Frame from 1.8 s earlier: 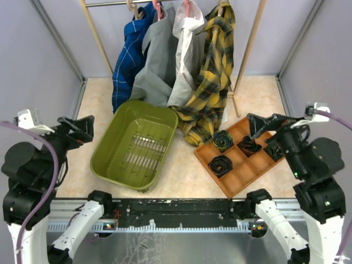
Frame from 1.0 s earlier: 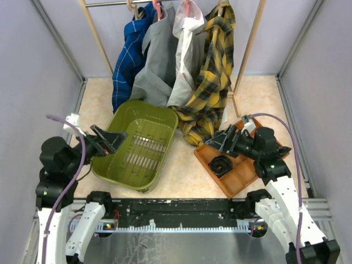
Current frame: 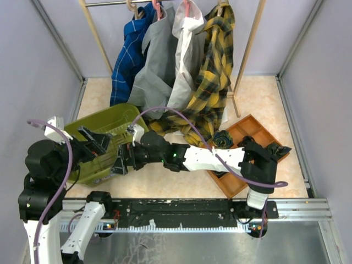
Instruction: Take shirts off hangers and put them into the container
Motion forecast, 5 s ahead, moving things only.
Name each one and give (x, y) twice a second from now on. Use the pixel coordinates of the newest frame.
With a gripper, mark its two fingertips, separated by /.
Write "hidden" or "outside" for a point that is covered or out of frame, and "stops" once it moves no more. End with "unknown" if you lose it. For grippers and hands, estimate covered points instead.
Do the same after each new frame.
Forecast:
orange divided tray with rolled ties: (241, 156) (246, 156) (251, 156) (256, 157) (261, 157) (266, 157) (271, 157) (276, 157) (281, 157) (288, 158) (288, 158)
robot's left gripper: (94, 141)/(111, 134) (112, 145)/(126, 139) (114, 143)/(128, 139) stops
robot's right gripper: (111, 170)/(125, 163) (178, 137)/(195, 137) (174, 150)/(192, 150) (173, 148)/(191, 147) (197, 155)/(216, 155) (212, 158)/(232, 161) (211, 164)/(230, 169) (232, 164)/(248, 178) (228, 163)/(246, 174) (244, 164)/(259, 179) (229, 134)/(242, 146)

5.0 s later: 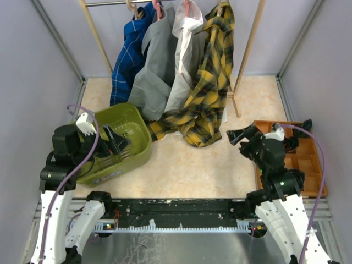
yellow plaid shirt: (205, 88) (205, 88) (205, 88) (205, 88) (208, 91) (210, 92) (214, 97) (222, 107) (227, 117) (229, 126) (230, 134)
beige hanger: (220, 28) (220, 28) (220, 27) (218, 27) (230, 28) (233, 27) (231, 34) (234, 46) (235, 58) (234, 69) (230, 79)
robot's left gripper: (115, 143)/(130, 140) (124, 140)/(136, 139) (123, 141)/(135, 141) (116, 140)/(129, 139) (112, 140)/(127, 138) (114, 137)/(128, 134) (116, 132)/(130, 129) (116, 132)/(129, 128) (112, 133)/(126, 129) stops
robot's right gripper: (229, 131)/(241, 142) (215, 85)/(232, 88) (202, 67)/(225, 70) (199, 54)/(221, 57) (220, 52)/(230, 52) (217, 45)/(228, 44) (218, 44)/(229, 41) (233, 63)/(244, 60) (236, 92)/(245, 88) (240, 99)/(249, 95) (243, 112)/(251, 106)

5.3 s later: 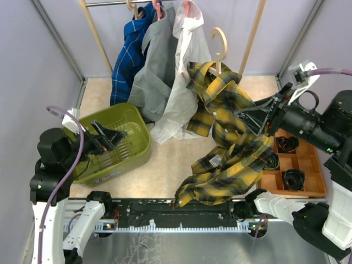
yellow plaid shirt: (227, 137) (220, 147) (221, 149) (216, 152) (211, 154) (210, 155) (208, 156) (205, 156) (205, 151) (207, 142) (208, 133)
beige hanger: (221, 82) (213, 94) (215, 98) (204, 115) (194, 127) (190, 131) (190, 130) (190, 123) (195, 116) (206, 109) (216, 102)
robot's left gripper: (111, 136)/(125, 132) (115, 137)/(127, 130) (118, 130)/(130, 123) (125, 113)/(134, 115) (165, 123)/(168, 129) (179, 125)/(186, 128) (180, 117)/(185, 120) (180, 107)/(180, 108) (185, 114)/(186, 114) (173, 116)/(187, 122) (155, 130)/(168, 142)
robot's right gripper: (234, 110)/(241, 105) (225, 117)/(232, 112) (226, 120)/(233, 115) (228, 137)/(234, 132) (207, 143)/(211, 138) (208, 147)/(211, 141) (208, 150)/(211, 144) (206, 143)/(216, 132) (199, 135)/(213, 122) (206, 135)/(207, 134) (230, 125)/(231, 124)

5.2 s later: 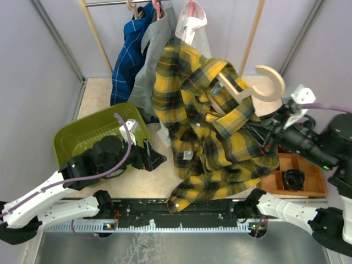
green plastic basket: (103, 144) (103, 144) (102, 142) (97, 130) stops
yellow plaid shirt: (209, 129) (204, 132) (199, 135) (197, 137) (197, 138) (195, 156) (195, 162) stops
beige hanger: (221, 99) (216, 104) (209, 107) (202, 108) (195, 103) (180, 126) (177, 133) (179, 135) (179, 136) (178, 136) (176, 136)
robot's left gripper: (152, 153)/(166, 157) (127, 175)/(146, 169) (120, 169)/(138, 162) (117, 151)/(136, 143) (121, 148)/(137, 143) (141, 120)/(148, 125) (172, 119)/(177, 126) (186, 119)/(193, 126) (182, 119)/(184, 121) (179, 119)/(181, 120) (178, 119)/(181, 121)
robot's right gripper: (240, 121)/(241, 120) (240, 124)/(241, 122) (234, 128)/(235, 126) (226, 130)/(227, 128) (222, 108)/(223, 107) (200, 131)/(200, 130) (197, 147)/(197, 146) (194, 148)/(195, 147) (196, 150)/(204, 139) (212, 140)/(214, 138) (217, 134)/(219, 133)

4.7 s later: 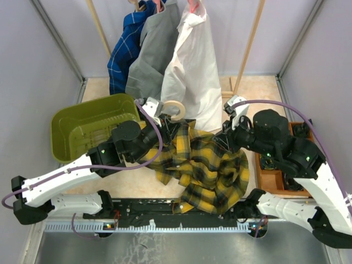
yellow plaid shirt: (195, 165) (194, 164) (191, 158) (190, 159) (189, 159) (190, 160) (189, 161) (184, 163) (178, 166) (177, 167) (176, 168)
beige hanger: (177, 136) (175, 136) (171, 134) (173, 135) (174, 136) (177, 139) (172, 140) (166, 143) (161, 148) stops
robot's left gripper: (178, 119)/(181, 120) (177, 120)/(180, 121) (162, 118)/(165, 118) (172, 120)/(174, 121) (182, 123)/(184, 124) (189, 131)/(189, 131) (182, 129)/(183, 130) (178, 134)/(179, 135) (170, 141)/(170, 142) (165, 138)/(166, 139) (165, 140)/(166, 141)
robot's right gripper: (215, 135)/(217, 134) (217, 133)/(218, 131) (248, 123)/(249, 123) (193, 133)/(206, 123) (196, 127)/(197, 126) (222, 123)/(223, 123) (227, 118)/(235, 116) (216, 138)/(234, 129) (216, 134)/(218, 132) (227, 128)/(227, 128) (220, 141)/(224, 140)

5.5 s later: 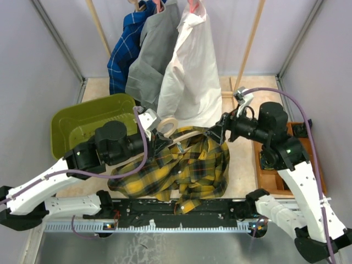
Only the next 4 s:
yellow plaid shirt: (174, 169) (174, 169) (173, 169) (171, 170) (169, 170) (170, 169) (170, 168) (170, 170) (168, 173)
beige hanger: (163, 148) (162, 148) (161, 149) (159, 149) (157, 148) (162, 142) (162, 141) (162, 147) (164, 156)
robot's left gripper: (172, 139)/(173, 140) (173, 141)/(174, 141) (170, 142)/(170, 143) (163, 139)/(163, 139) (163, 137)/(163, 138) (160, 134)/(160, 135) (159, 131)/(160, 131) (169, 137)/(170, 137) (169, 151)/(169, 152)
robot's right gripper: (204, 131)/(215, 123) (210, 125)/(212, 124) (211, 129)/(219, 128) (209, 132)/(216, 131) (209, 134)/(214, 134) (207, 136)/(216, 136) (215, 135)/(229, 128) (219, 133)/(234, 117) (216, 154)/(221, 133)

